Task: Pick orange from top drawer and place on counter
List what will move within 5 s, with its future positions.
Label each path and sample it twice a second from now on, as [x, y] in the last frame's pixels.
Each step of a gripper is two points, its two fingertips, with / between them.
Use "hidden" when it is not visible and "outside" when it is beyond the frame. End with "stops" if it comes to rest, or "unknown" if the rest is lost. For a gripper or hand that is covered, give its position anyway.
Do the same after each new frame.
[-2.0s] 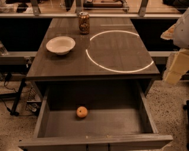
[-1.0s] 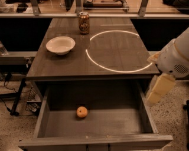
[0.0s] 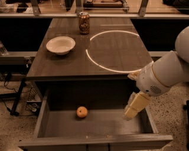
orange: [82, 112] [82, 112] [82, 112] [82, 112] [82, 112] [82, 112] [82, 112] [82, 111] [84, 110] [97, 103] [111, 96]
robot gripper: [125, 118]/[128, 76] [114, 118]/[121, 81] [103, 119]/[113, 86] [95, 122]/[106, 90] [87, 124]/[99, 92] [81, 125]/[94, 94] [78, 125]/[92, 96] [76, 118]/[87, 101] [78, 114]/[84, 104] [92, 107]/[98, 96] [105, 100]/[112, 89]

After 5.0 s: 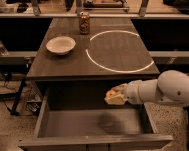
orange: [111, 96] [130, 82] [133, 74] [130, 66] [124, 54] [119, 47] [118, 48] [118, 50] [117, 49] stops
robot gripper: [105, 100]/[112, 89] [123, 86]/[130, 75] [127, 78]/[134, 67] [124, 70]/[131, 59] [118, 58]/[125, 48] [113, 50]/[120, 41] [112, 51]/[119, 42] [112, 53]/[119, 44] [109, 59]/[126, 42] [111, 59]/[132, 37] [118, 53]/[140, 30]

